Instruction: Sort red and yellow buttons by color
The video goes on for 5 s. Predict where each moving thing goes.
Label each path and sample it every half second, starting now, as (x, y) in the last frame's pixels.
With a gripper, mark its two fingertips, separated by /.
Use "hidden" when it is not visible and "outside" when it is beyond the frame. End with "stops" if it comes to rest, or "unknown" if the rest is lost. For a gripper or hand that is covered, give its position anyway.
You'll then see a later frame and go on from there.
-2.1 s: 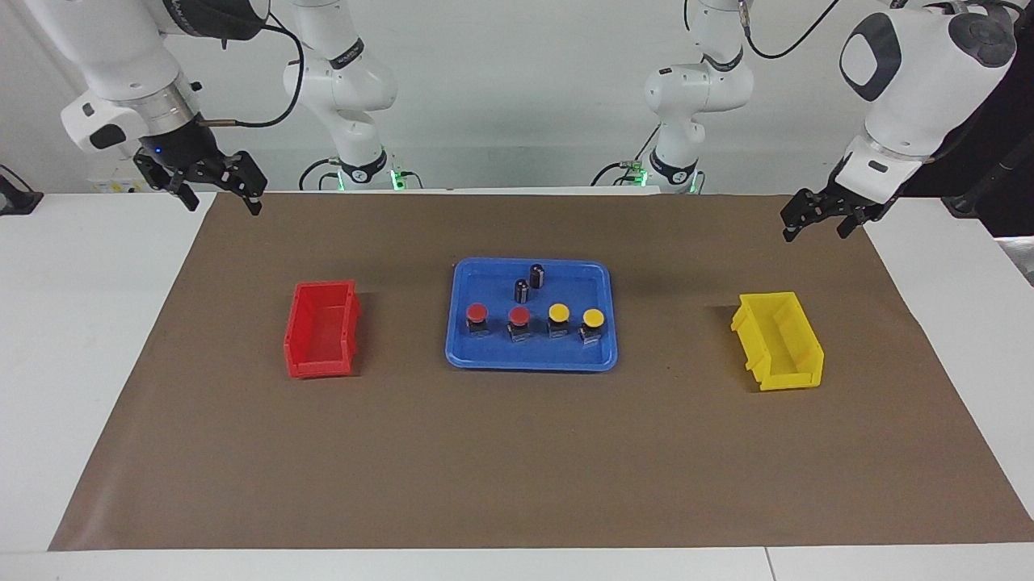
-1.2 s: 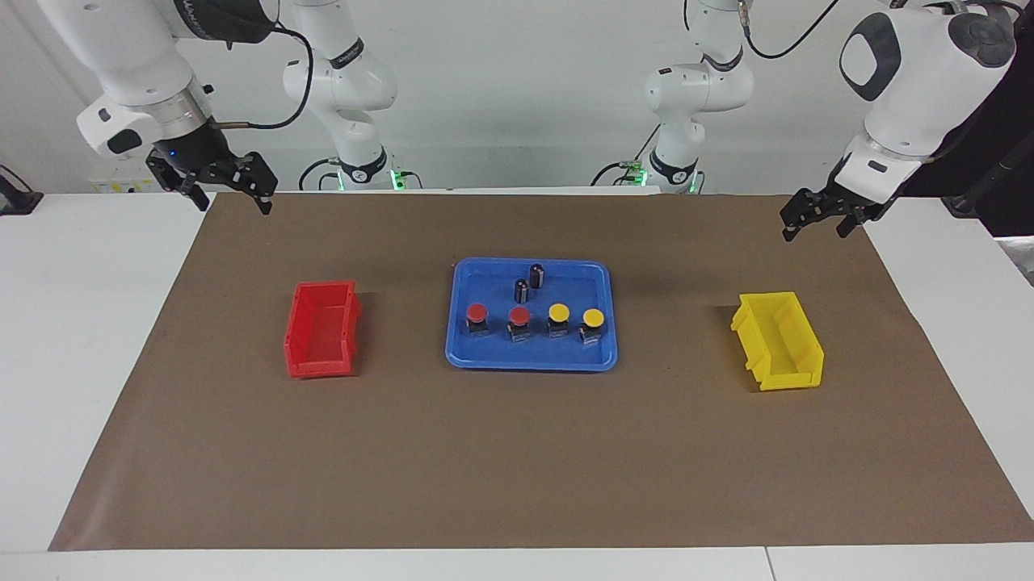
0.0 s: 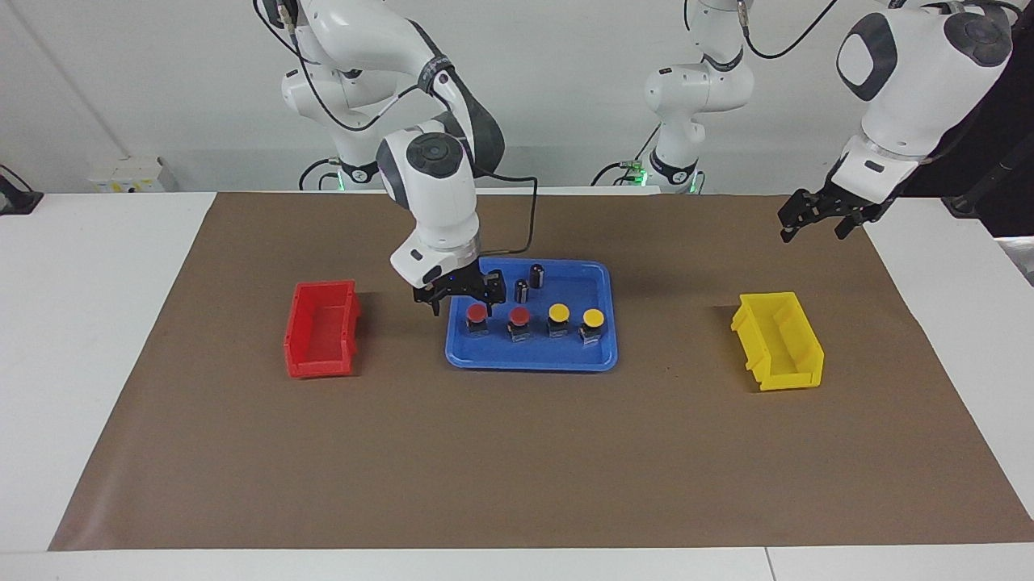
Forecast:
red push button: (477, 320) (477, 320) (477, 320) (477, 319) (467, 316) (386, 304) (304, 297) (320, 305) (329, 307) stops
yellow push button: (591, 326) (591, 326) (591, 326) (591, 326) (591, 326) (591, 326) (591, 326) (591, 326) (591, 326) (647, 320) (754, 312)
robot's left gripper: (789, 238)/(840, 234) (790, 240)/(841, 236) (794, 246)/(844, 241) (794, 246)/(844, 241) (794, 247)/(843, 242) (700, 263)/(748, 258) (601, 299)/(643, 295) (580, 318)/(618, 314) (586, 321)/(605, 319) (608, 312)/(628, 309) (797, 295)/(819, 294)
robot's right gripper: (439, 313)/(487, 314) (441, 311)/(482, 311) (457, 315)/(494, 313) (462, 319)/(493, 317) (468, 318)/(487, 317) (362, 300)/(385, 299) (288, 296)/(310, 293) (313, 306)/(332, 304) (322, 309)/(340, 306) (310, 308)/(344, 303) (312, 295)/(353, 287)

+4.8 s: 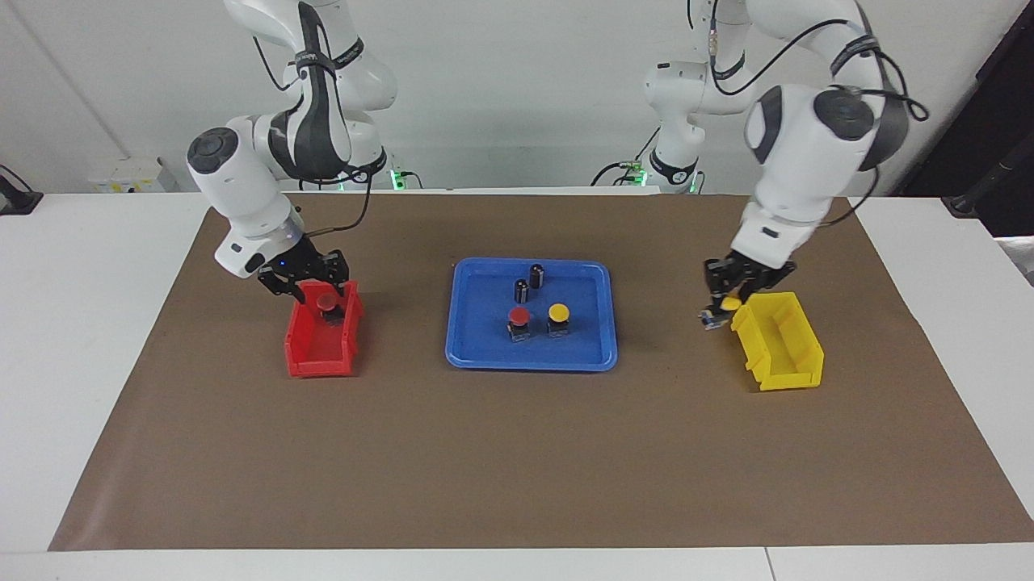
red push button: (519, 324) (519, 324) (519, 324) (519, 324) (517, 325) (492, 327) (374, 322) (312, 330) (322, 332) stops
yellow push button: (721, 313) (800, 311) (784, 319) (775, 324) stops
yellow push button: (557, 320) (557, 320) (557, 320) (557, 320) (557, 320) (557, 320) (557, 320) (557, 320) (557, 320) (569, 321) (653, 328)
robot's left gripper: (729, 303)/(751, 300) (798, 302)/(819, 301) (781, 309)/(802, 309) (771, 317)/(792, 318) (772, 317)/(792, 318) (768, 316)/(795, 318) (771, 300)/(811, 300) (601, 293)/(643, 287) (549, 313)/(589, 305) (548, 320)/(571, 315) (581, 319)/(601, 314)
robot's right gripper: (304, 301)/(340, 294) (414, 300)/(456, 296) (487, 322)/(526, 320) (501, 320)/(537, 318) (505, 321)/(531, 319) (495, 325)/(515, 325) (346, 313)/(370, 311) (295, 327)/(318, 323) (309, 327)/(331, 323) stops

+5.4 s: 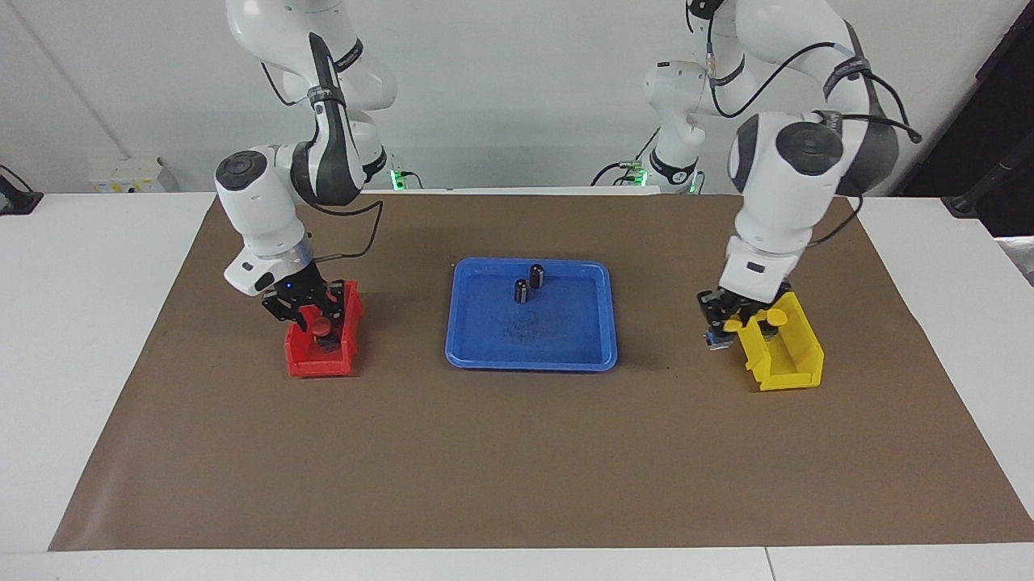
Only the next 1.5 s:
yellow push button: (724, 334) (811, 347) (793, 349) (788, 352)
robot's left gripper: (734, 331)/(755, 326) (809, 342)/(831, 339) (792, 343)/(812, 341) (784, 347)/(804, 346)
robot's right gripper: (305, 330)/(334, 325) (280, 317)/(330, 310) (231, 234)/(289, 227) (196, 208)/(256, 205)

